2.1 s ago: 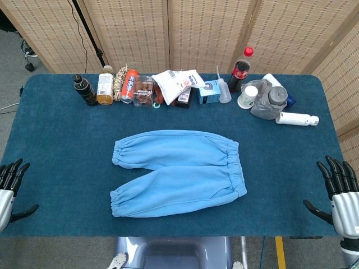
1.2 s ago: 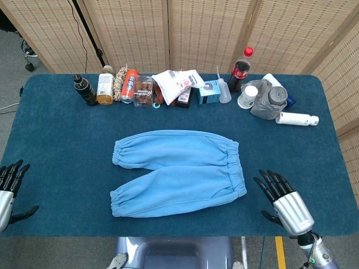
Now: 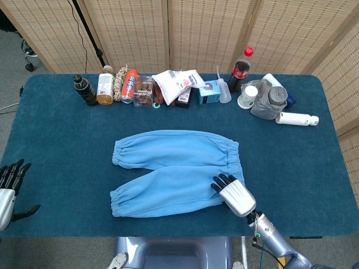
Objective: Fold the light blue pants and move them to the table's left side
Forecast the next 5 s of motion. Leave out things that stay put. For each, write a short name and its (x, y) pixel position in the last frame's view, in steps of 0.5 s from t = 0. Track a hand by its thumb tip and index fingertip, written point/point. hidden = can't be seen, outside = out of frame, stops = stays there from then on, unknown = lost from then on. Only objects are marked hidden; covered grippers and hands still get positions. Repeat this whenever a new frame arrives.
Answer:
light blue pants: (179, 173) (179, 172) (178, 171) (177, 169) (177, 169) (177, 168) (177, 166) (176, 163) (178, 157) (179, 155) (178, 153)
left robot hand: (40, 205)/(31, 163) (57, 208)/(57, 168) (85, 210)/(99, 178) (106, 218)/(125, 191) (118, 223)/(137, 198) (124, 217)/(136, 201) (127, 206)/(130, 199) (121, 196)/(122, 189) (119, 170)/(118, 164) (119, 156)/(119, 150) (119, 147)/(124, 130)
right robot hand: (223, 203)/(211, 185) (216, 198)/(209, 189) (215, 195)/(211, 189) (218, 192)/(214, 186) (219, 191)/(214, 185) (219, 192)/(214, 185) (219, 190)/(215, 183) (220, 187)/(217, 179) (217, 165)/(216, 158) (215, 150)/(215, 145) (214, 140)/(215, 133)

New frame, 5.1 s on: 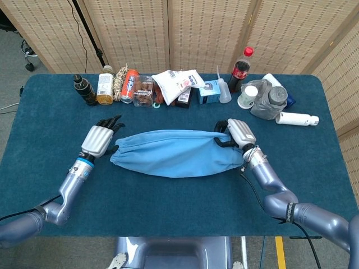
light blue pants: (178, 153) (178, 154) (179, 155) (179, 155) (179, 155) (179, 154) (180, 153) (175, 152) (165, 151) (154, 150) (152, 150)
left robot hand: (118, 146)/(125, 126) (114, 146)/(120, 114) (88, 159)/(90, 122) (63, 175)/(59, 134) (49, 184)/(40, 142) (49, 183)/(39, 142) (50, 185)/(41, 143) (49, 185)/(40, 143) (47, 186)/(37, 143) (44, 185)/(33, 142) (42, 184)/(30, 141)
right robot hand: (214, 138)/(215, 131) (228, 143)/(225, 113) (248, 159)/(239, 126) (246, 169)/(231, 146) (234, 171)/(218, 156) (232, 165)/(221, 152) (234, 163)/(226, 154) (220, 159)/(211, 149) (191, 157)/(182, 146) (157, 158)/(148, 147) (147, 156)/(138, 140)

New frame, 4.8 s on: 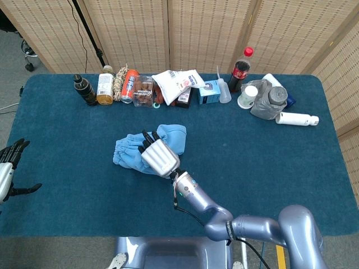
light blue pants: (152, 150) (151, 150) (151, 150) (151, 150) (151, 150) (150, 150) (150, 149) (151, 149) (150, 149) (146, 149) (136, 145)
left robot hand: (42, 184)/(30, 141) (42, 184)/(30, 141) (51, 185)/(44, 142) (80, 183)/(86, 144) (115, 180)/(131, 147) (128, 173)/(145, 141) (129, 170)/(144, 138) (131, 168)/(147, 137) (134, 161)/(145, 141) (128, 156)/(140, 140) (118, 151)/(128, 133)
right robot hand: (146, 158)/(139, 147) (147, 154)/(136, 130) (178, 146)/(166, 112) (236, 150)/(231, 111) (282, 165)/(290, 125) (297, 172)/(313, 133) stops

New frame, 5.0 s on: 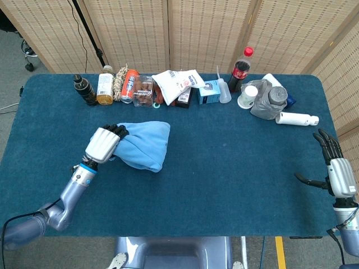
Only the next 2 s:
light blue pants: (136, 145) (108, 138) (67, 133) (67, 147) (68, 150)
left robot hand: (118, 151)/(128, 133) (92, 147)/(98, 127) (53, 146)/(54, 124) (53, 170)/(55, 131) (45, 183)/(37, 142)
right robot hand: (294, 174)/(313, 133) (291, 177)/(307, 136) (284, 179)/(297, 139) (281, 181)/(292, 141) (292, 182)/(302, 141)

